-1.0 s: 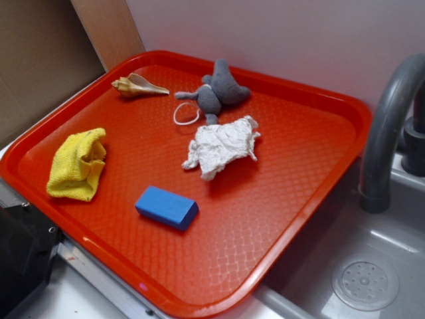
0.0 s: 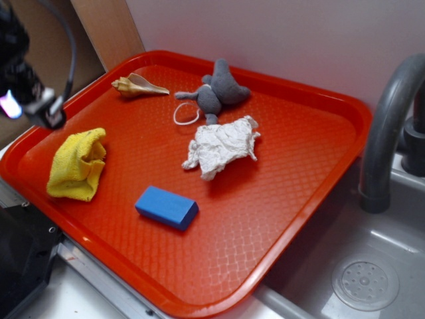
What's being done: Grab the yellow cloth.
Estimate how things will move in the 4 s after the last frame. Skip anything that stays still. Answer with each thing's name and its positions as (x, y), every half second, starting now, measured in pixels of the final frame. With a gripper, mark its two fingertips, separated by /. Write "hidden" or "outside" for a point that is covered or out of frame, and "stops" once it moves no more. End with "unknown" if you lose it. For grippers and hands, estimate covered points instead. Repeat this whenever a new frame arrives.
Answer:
yellow cloth: (77, 165) (90, 164) (97, 164) (92, 164) (90, 164) (86, 155) (83, 149) (76, 137) (65, 118)
robot's right gripper: (15, 105)/(52, 112) (71, 163)/(98, 172) (76, 124)/(94, 138) (99, 136)/(105, 163) (98, 150)/(101, 178) (79, 135)/(87, 152) (81, 139)/(85, 147) (81, 140)/(84, 146) (60, 99)/(67, 105)

